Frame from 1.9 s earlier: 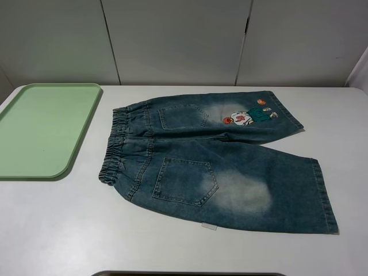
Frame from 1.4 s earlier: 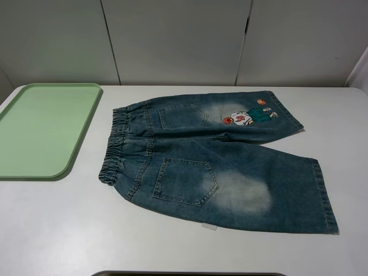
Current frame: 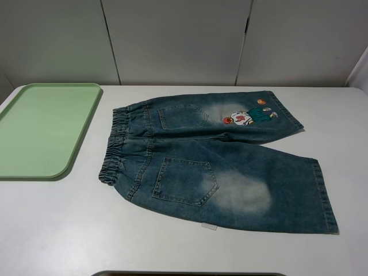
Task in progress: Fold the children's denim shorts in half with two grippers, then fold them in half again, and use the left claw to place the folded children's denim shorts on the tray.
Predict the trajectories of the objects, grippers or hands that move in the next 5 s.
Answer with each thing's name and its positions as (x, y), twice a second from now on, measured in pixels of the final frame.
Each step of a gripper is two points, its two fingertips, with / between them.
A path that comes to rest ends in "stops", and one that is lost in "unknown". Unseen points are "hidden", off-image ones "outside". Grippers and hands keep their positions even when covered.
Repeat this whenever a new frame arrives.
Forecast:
left gripper: outside outside (25, 144)/(2, 112) (54, 178)/(38, 132) (68, 188)/(62, 142) (79, 193)/(82, 149) (90, 196)/(96, 154) (99, 197)/(107, 159) (114, 194)/(120, 160) (116, 202)/(124, 166) (116, 206)/(127, 170)
right gripper: outside outside (311, 155)/(352, 126) (275, 209)/(297, 157) (275, 225)/(290, 171) (283, 231)/(295, 182) (290, 235)/(300, 189) (295, 237)/(306, 194) (292, 233)/(304, 190) (299, 244)/(308, 199) (305, 254)/(313, 208)

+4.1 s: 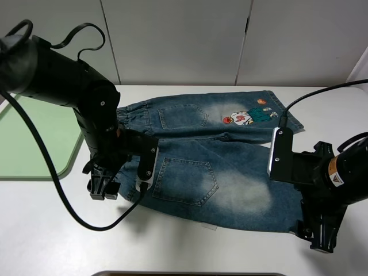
left gripper: (116, 197)/(122, 162) (116, 203)/(125, 167) (116, 206)/(127, 170) (116, 206)/(127, 170) (116, 206)/(127, 170) (116, 206)/(127, 170) (117, 205)/(127, 170) (118, 205)/(127, 172) (120, 200)/(127, 175) (124, 189)/(128, 180) (127, 185)/(129, 181)
right gripper: (291, 232)/(302, 189) (301, 247)/(310, 202) (305, 255)/(312, 209) (305, 249)/(313, 205) (306, 245)/(314, 203) (309, 242)/(314, 201) (309, 242)/(314, 201) (310, 240)/(313, 202) (312, 233)/(312, 204) (312, 220)/(312, 208) (312, 215)/(311, 210)

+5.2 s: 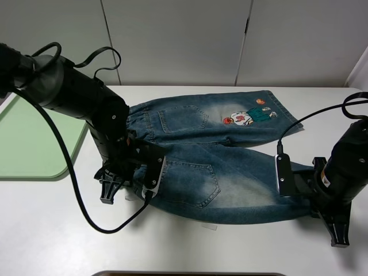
children's denim shorts: (213, 159) (209, 160) (209, 155) (207, 146) (209, 142) (206, 137) (202, 132) (206, 128) (202, 129) (199, 125) (204, 123)
left gripper: (128, 185)/(130, 181) (123, 181)/(125, 177) (118, 174)/(120, 170) (112, 173)/(113, 169) (110, 168)/(112, 164) (106, 156)/(108, 152) (110, 150)/(112, 145) (120, 139)/(121, 135) (121, 139)/(123, 135) (122, 131)/(124, 127) (127, 132)/(128, 128)
right gripper: (312, 214)/(311, 209) (298, 206)/(298, 201) (313, 197)/(315, 192) (330, 188)/(331, 183) (332, 158)/(334, 153) (310, 139)/(309, 134) (299, 118)/(298, 113) (298, 113)/(297, 108) (290, 117)/(289, 112) (284, 117)/(283, 113) (289, 103)/(288, 99)

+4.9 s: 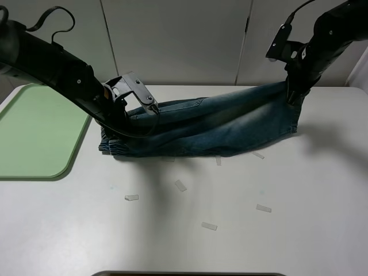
children's denim shorts: (204, 124) (204, 121) (200, 120) (198, 120) (194, 125) stops
left gripper: (127, 132)/(128, 128) (127, 130)/(128, 126) (125, 122)/(127, 118) (124, 120)/(126, 115) (123, 123)/(125, 113) (121, 122)/(125, 110) (104, 114)/(113, 98) (69, 100)/(68, 76) outside outside outside
right gripper: (290, 104)/(289, 100) (286, 100)/(285, 96) (283, 101)/(282, 97) (283, 102)/(279, 97) (286, 101)/(274, 92) (284, 101)/(272, 92) (280, 101)/(274, 90) (271, 96)/(291, 82) (266, 102)/(303, 98) (266, 103)/(305, 101) (266, 100)/(305, 98)

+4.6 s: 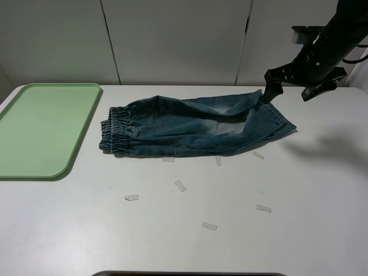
children's denim shorts: (194, 125) (194, 125) (194, 125) (194, 125) (194, 125) (194, 125) (194, 125) (194, 125) (194, 125) (202, 124) (210, 123)
right gripper: (266, 103)/(305, 101) (266, 100)/(305, 97) (266, 97)/(304, 94) (262, 97)/(299, 92) (259, 103)/(293, 97) (268, 109)/(299, 103) (273, 112)/(300, 108) (272, 114)/(295, 111) (273, 115)/(291, 114) (280, 110)/(292, 110) (287, 106)/(294, 105)

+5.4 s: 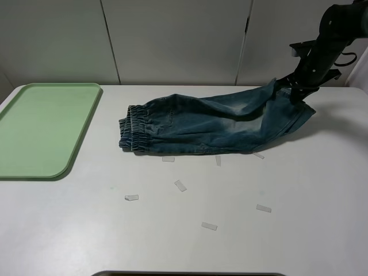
children's denim shorts: (215, 122) (245, 119) (275, 117) (291, 115) (288, 114) (279, 115) (266, 119) (254, 123) stops
right gripper: (292, 102)/(296, 102) (322, 85)/(324, 84) (351, 67)/(352, 67) (364, 59)/(366, 59) (342, 62)/(346, 62) (305, 68)/(309, 68) (274, 80)/(278, 80) (242, 92)/(246, 92) (217, 101)/(249, 95) (210, 89)/(253, 79) (216, 69)/(263, 57)

